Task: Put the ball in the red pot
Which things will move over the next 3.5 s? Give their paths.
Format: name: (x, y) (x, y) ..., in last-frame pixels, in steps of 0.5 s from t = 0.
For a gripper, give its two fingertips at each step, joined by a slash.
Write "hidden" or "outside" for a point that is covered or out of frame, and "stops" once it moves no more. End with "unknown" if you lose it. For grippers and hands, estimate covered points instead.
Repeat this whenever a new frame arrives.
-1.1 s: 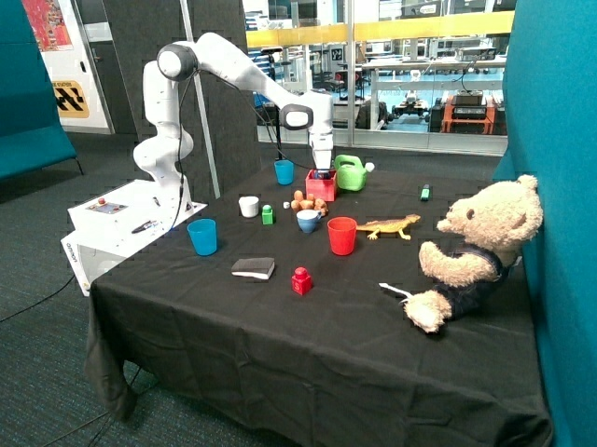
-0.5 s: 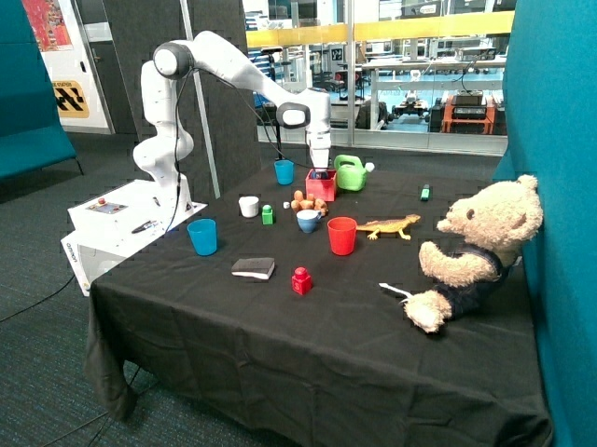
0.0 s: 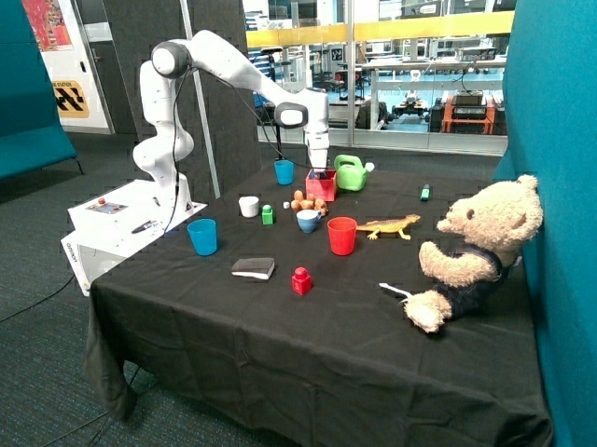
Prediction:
gripper: (318, 178)/(317, 175) (319, 177)/(317, 174) (320, 177)/(317, 172) (320, 178)/(316, 171) (317, 174)/(314, 166) (308, 170)/(305, 163) (301, 174)/(298, 165) unknown

